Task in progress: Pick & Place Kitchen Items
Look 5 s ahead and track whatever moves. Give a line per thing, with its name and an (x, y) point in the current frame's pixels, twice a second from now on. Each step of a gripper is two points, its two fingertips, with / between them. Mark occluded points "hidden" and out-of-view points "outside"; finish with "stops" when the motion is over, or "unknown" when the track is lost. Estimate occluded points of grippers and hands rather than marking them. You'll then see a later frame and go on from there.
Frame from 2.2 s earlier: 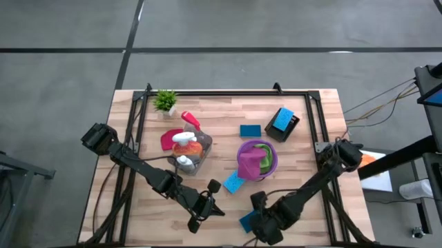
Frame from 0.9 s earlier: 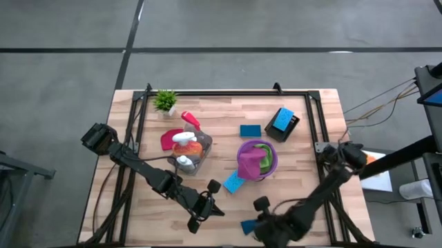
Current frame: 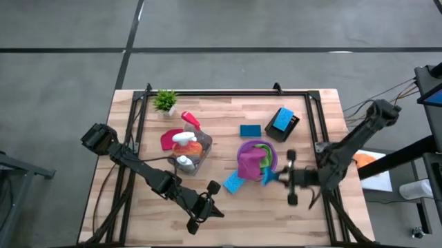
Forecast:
blue sponge with dark scouring pad: (268, 176) (284, 127) (285, 118) (282, 116) (281, 118) (281, 116) hidden hidden hidden (277, 107) (280, 113)
robot's right gripper: (265, 178)/(265, 177) (284, 126)/(284, 126) (285, 125)/(286, 125) (290, 123)/(290, 122) (283, 120)/(283, 120) (279, 123)/(285, 118) (278, 123)/(286, 115) (278, 124)/(287, 116) (278, 123)/(287, 115) (274, 116)/(284, 109) (279, 126)/(289, 120)

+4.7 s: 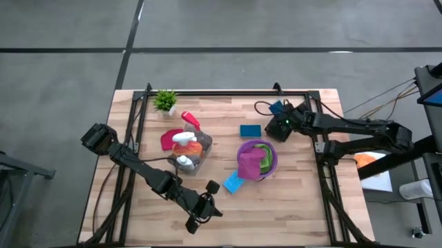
blue sponge with dark scouring pad: (279, 110) (280, 117) (281, 118) (280, 120) (281, 122) (284, 121) (286, 120) (285, 121) (284, 121) (282, 121) (277, 125)
robot's right gripper: (275, 119)/(285, 113) (280, 128)/(290, 122) (277, 126)/(287, 120) (276, 129)/(286, 123) (279, 130)/(288, 125) (280, 129)/(289, 124) (282, 127)/(291, 122) (282, 131)/(292, 126) (282, 129)/(291, 125) (283, 125)/(286, 124) (272, 130)/(283, 121)

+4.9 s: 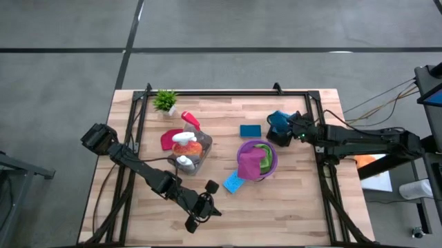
robot's left gripper: (221, 215)/(221, 215) (222, 214)/(222, 214) (220, 213)/(220, 213) (221, 212)/(221, 212) (221, 212)/(221, 212) (216, 208)/(216, 208) (197, 195)/(197, 195) (196, 188)/(196, 188) stops
robot's right gripper: (276, 128)/(286, 121) (272, 129)/(281, 119) (277, 133)/(286, 122) (273, 136)/(280, 124) (273, 124)/(282, 112) (266, 149)/(268, 133) (248, 199)/(245, 181) (238, 205)/(230, 191) (239, 204)/(230, 191) (239, 203)/(229, 191) (237, 195)/(230, 184)

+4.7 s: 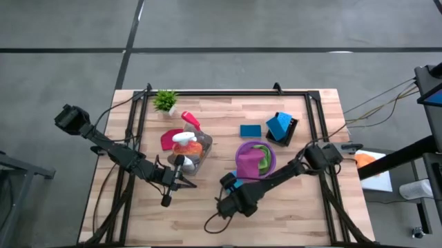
light blue sponge: (233, 183) (232, 182) (232, 183) (229, 195) (212, 236) (201, 238) (232, 182) (263, 131) (287, 105) (283, 111) (280, 116)
robot's right gripper: (238, 198)/(230, 185) (236, 193)/(231, 187) (233, 192)/(232, 192) (231, 204)/(231, 204) (218, 241)/(218, 241) (209, 241)/(209, 241) (234, 196)/(234, 196) (265, 135)/(265, 135) (286, 110)/(286, 110) (281, 113)/(281, 113) (279, 118)/(279, 118)

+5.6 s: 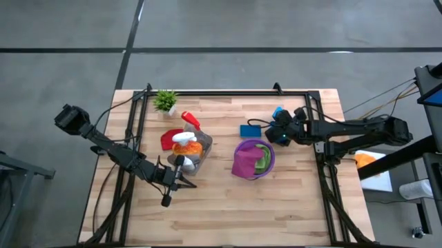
light blue sponge: (277, 116) (278, 118) (280, 123) stops
robot's left gripper: (196, 188)/(196, 188) (196, 188)/(196, 188) (196, 188)/(196, 188) (196, 188)/(196, 188) (196, 188)/(196, 188) (196, 188)/(196, 188) (193, 193)/(193, 193) (187, 192)/(187, 192) stops
robot's right gripper: (275, 118)/(275, 118) (278, 119)/(278, 119) (276, 126)/(276, 126) (274, 124)/(277, 123) (272, 128)/(280, 121) (269, 127)/(277, 119) (257, 123)/(263, 114) (248, 123)/(252, 114) (246, 130)/(247, 120) (245, 136)/(244, 127) (245, 139)/(244, 130)

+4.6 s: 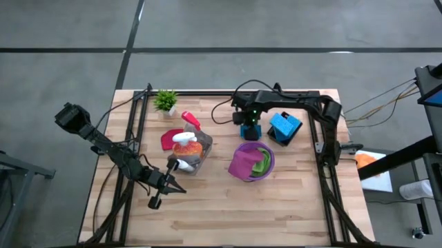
blue sponge with dark scouring pad: (251, 131) (251, 131) (252, 129) (249, 125) (249, 120) (260, 117) (276, 122) (280, 124) stops
robot's right gripper: (245, 136)/(244, 127) (245, 139)/(244, 130) (247, 133)/(246, 131) (244, 128)/(244, 128) (244, 117)/(244, 117) (253, 115)/(253, 115) (281, 117)/(281, 117) (284, 125)/(284, 124) (283, 125)/(283, 124) (282, 130)/(285, 117) (279, 136)/(282, 122)

